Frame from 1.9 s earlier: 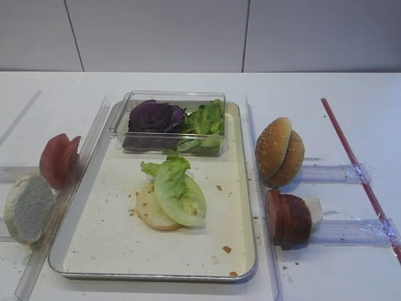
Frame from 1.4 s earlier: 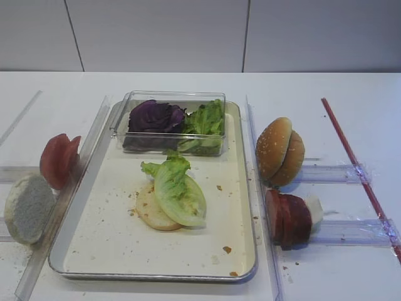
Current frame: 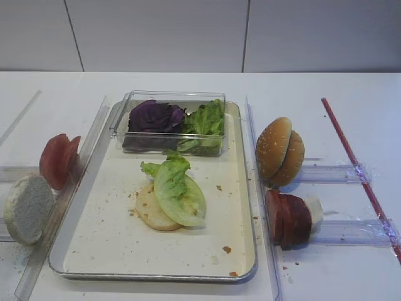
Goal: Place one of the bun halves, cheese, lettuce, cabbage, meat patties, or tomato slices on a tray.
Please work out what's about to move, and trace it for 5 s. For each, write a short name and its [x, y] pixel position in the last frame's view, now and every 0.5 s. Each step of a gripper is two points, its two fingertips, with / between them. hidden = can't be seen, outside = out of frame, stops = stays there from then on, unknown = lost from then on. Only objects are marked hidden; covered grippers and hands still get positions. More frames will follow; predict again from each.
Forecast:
red tomato slice: [71, 159] [71, 159] [71, 159] [71, 159] [71, 159] [71, 159] [71, 160] [72, 151] [75, 130] [93, 137] [122, 155]
robot's left gripper: outside outside outside/[17, 109] [58, 123]/[87, 127] [67, 139]/[94, 143] [70, 158]/[96, 162] [75, 155]/[79, 156] [79, 145]/[83, 146] [76, 125]/[80, 125] [94, 127]/[98, 127] [128, 156]/[131, 155]

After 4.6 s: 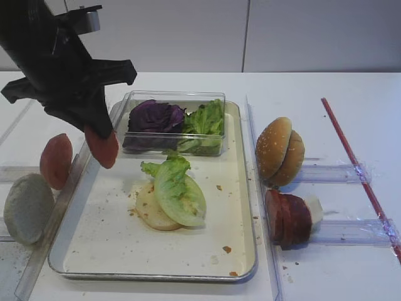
red tomato slice: [100, 143] [131, 159] [162, 175] [166, 180] [170, 187] [170, 191] [169, 191] [167, 191] [164, 192] stops
robot's left gripper: [105, 136]/[109, 136] [139, 160]/[142, 159] [171, 168]/[174, 167] [168, 174]/[170, 173] [172, 184]/[174, 183] [171, 185]/[175, 182] [167, 187]/[179, 180] [162, 181]/[175, 173] [146, 174]/[159, 169] [141, 176]/[155, 171] [126, 156]/[141, 152]

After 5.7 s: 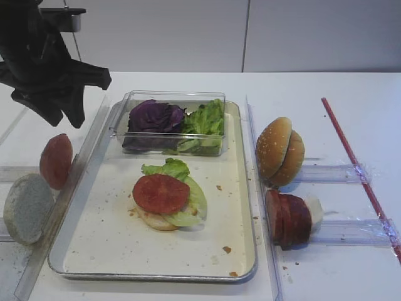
robot's left gripper: [61, 123]/[79, 124] outside/[14, 114] outside/[2, 117] outside outside outside stops

